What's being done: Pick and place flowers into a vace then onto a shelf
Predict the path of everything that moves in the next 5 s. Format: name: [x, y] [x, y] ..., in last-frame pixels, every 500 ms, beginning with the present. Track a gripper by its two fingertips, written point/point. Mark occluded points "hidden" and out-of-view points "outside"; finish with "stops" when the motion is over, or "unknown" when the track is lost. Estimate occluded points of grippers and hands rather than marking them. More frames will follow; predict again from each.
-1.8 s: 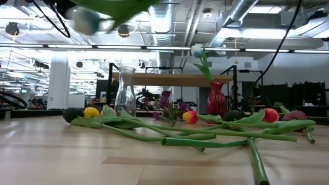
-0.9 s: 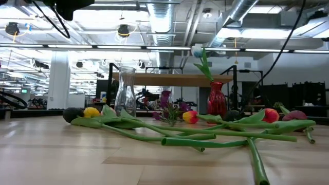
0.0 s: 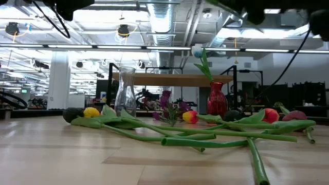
white and blue tulip: [214, 2] [206, 3] [223, 2] [227, 2] [224, 2] [224, 2] [225, 2] [222, 2] [219, 2] [207, 3] [184, 3]
robot's left gripper: [94, 0]/outside outside outside outside outside outside outside outside outside outside outside

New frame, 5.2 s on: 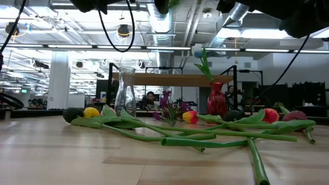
white and blue tulip: [173, 2] [191, 57] [210, 111] [213, 122] stops
robot's left gripper: outside outside [157, 47]/[150, 45] [167, 78]/[157, 77] [172, 91]/[160, 90] [186, 83]/[175, 84] [202, 77]/[194, 79] [204, 104]/[195, 105] [200, 111]/[190, 113] [201, 120]/[192, 121] [189, 124]/[189, 124]

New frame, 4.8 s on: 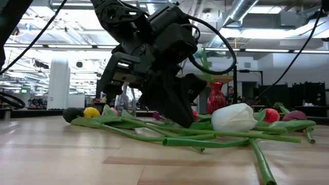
white and blue tulip: [212, 122] [211, 122] [208, 122] [207, 121] [206, 123] [206, 124] [204, 124] [203, 124] [202, 122] [192, 88] [151, 29]
robot's left gripper: [191, 123]/[189, 124] [192, 120]/[192, 120] [190, 111]/[190, 111] [189, 112]/[189, 112] [188, 100]/[188, 100] [189, 111]/[182, 112] [192, 122]/[177, 126] [190, 127]/[180, 128] [186, 125]/[186, 126] [183, 88]/[183, 88] [169, 8]/[169, 8]

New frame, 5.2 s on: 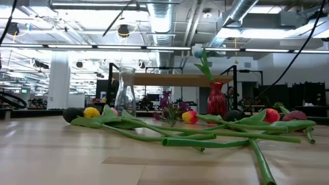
white and blue tulip: [127, 5] hidden hidden hidden hidden [178, 4] [181, 4] [176, 4] [181, 4] [184, 4] [186, 4]

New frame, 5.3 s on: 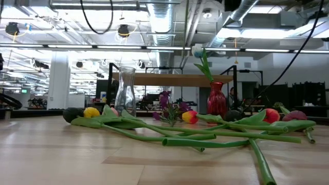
white and blue tulip: [188, 4] [204, 5] [219, 9] [216, 33] [218, 48] [223, 56] [227, 61] stops
robot's right gripper: outside [201, 9]/[201, 9] [217, 11]/[217, 11] [212, 40]/[212, 40] [214, 47]/[217, 49] [216, 56]/[220, 61] [224, 57]/[228, 60] [243, 57]/[246, 61] [272, 57]/[275, 65] [286, 58]/[290, 68] [249, 76]/[260, 85]

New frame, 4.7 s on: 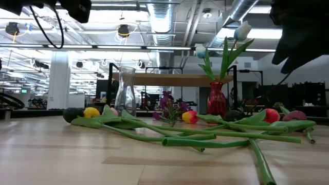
black tulip: [121, 127] [121, 127] [121, 127] [121, 127] [121, 127] [121, 127] [120, 128] [119, 128] [118, 129] [112, 129] [90, 131]
yellow tulip: [135, 124] [135, 124] [135, 124] [135, 124] [135, 124] [135, 124] [134, 124] [132, 125] [130, 126] [124, 127] [100, 130]
pink tulip: [179, 129] [179, 129] [179, 129] [179, 129] [179, 129] [179, 129] [179, 129] [178, 129] [178, 129] [172, 129] [149, 127]
robot's right gripper: [274, 64]/[282, 72] [228, 76]/[238, 85] [191, 74]/[198, 82] [187, 90]/[192, 96] [173, 106]/[179, 110] [168, 116]/[173, 120] [174, 125]/[178, 128] [168, 115]/[172, 120] [156, 136]/[162, 138] [160, 139]/[163, 139] [162, 131]/[162, 131]

